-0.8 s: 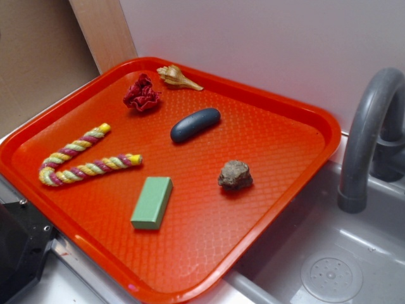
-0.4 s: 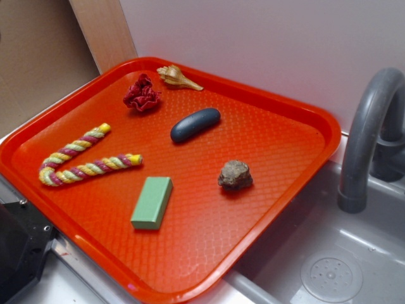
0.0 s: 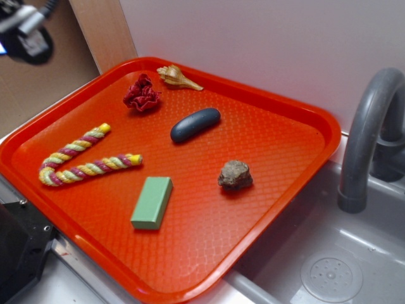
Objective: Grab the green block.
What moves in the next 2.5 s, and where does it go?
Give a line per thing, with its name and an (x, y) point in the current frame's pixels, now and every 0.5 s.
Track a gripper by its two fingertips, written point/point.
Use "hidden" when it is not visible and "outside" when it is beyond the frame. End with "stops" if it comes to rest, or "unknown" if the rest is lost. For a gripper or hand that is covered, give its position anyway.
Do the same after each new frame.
green block: (152, 203) (152, 203) (152, 203) (152, 203) (152, 205) (138, 206)
robot's right gripper: (13, 52)/(41, 57) (60, 107)/(108, 111) (121, 159)/(171, 166) (126, 183)/(171, 194) (144, 210)/(181, 220) (127, 190)/(153, 205)

